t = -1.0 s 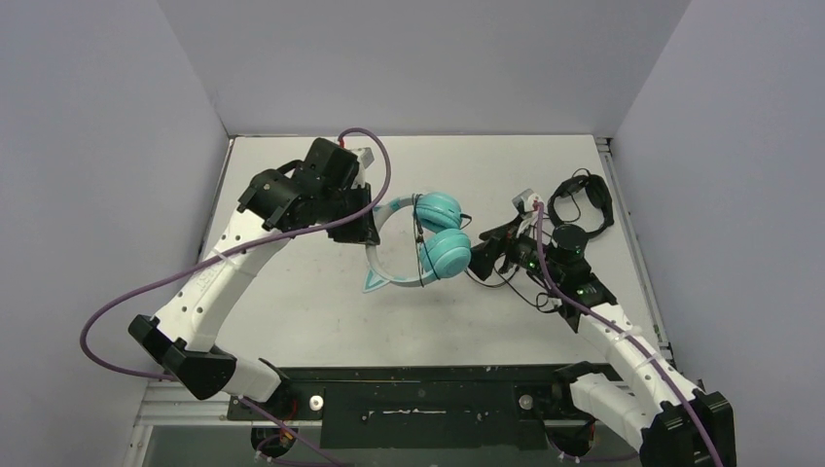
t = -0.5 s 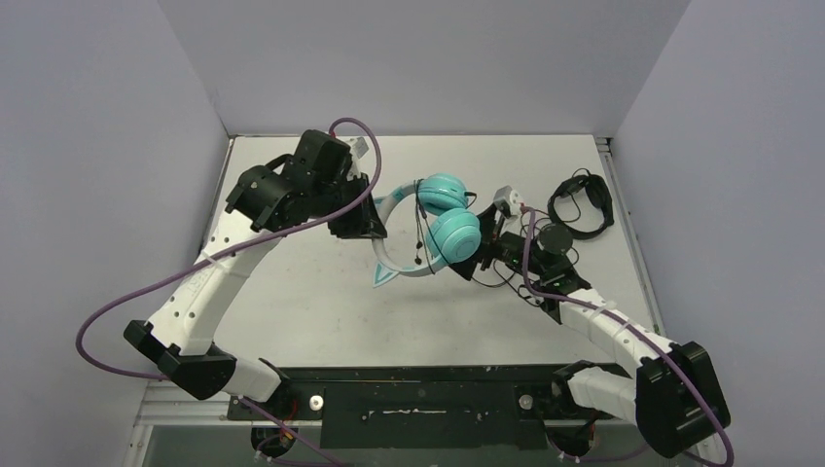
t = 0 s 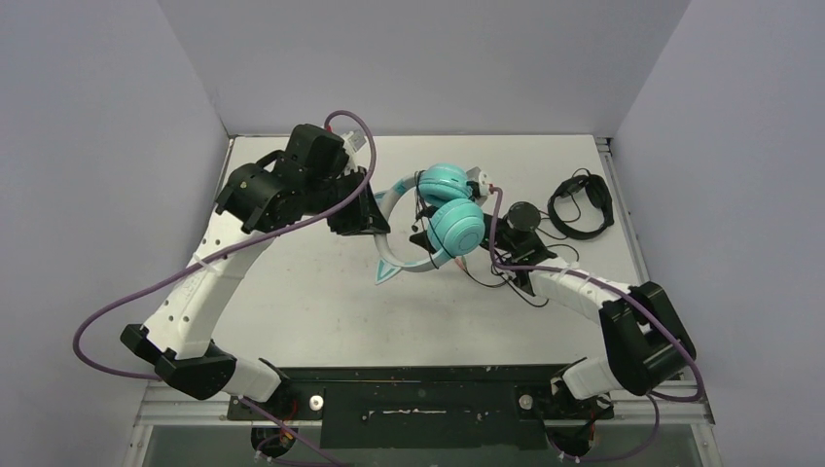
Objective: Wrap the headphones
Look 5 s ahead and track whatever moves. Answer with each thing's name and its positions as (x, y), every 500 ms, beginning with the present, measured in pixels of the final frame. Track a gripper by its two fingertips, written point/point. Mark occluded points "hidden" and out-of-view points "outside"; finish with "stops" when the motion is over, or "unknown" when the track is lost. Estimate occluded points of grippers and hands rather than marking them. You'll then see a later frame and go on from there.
teal cat-ear headphones with cable: (431, 221) (428, 214) (423, 212) (412, 224) (400, 233) (391, 255) stops
robot's left gripper: (384, 229)/(388, 228) (382, 223)/(386, 222) (383, 225)/(387, 224) (370, 237)/(374, 236) (362, 250)/(365, 248) (350, 270)/(353, 268) (363, 262)/(366, 261) (351, 260)/(371, 256) (322, 246)/(360, 238) (301, 261)/(340, 256) (268, 257)/(307, 247)
robot's right gripper: (410, 236)/(420, 212) (397, 224)/(399, 218) (401, 253)/(403, 248) (412, 276)/(415, 272) (410, 282)/(413, 279) (404, 294)/(408, 293) (403, 296)/(408, 296) (407, 286)/(432, 286) (441, 271)/(474, 263) (468, 264)/(507, 258) (540, 242)/(580, 251)

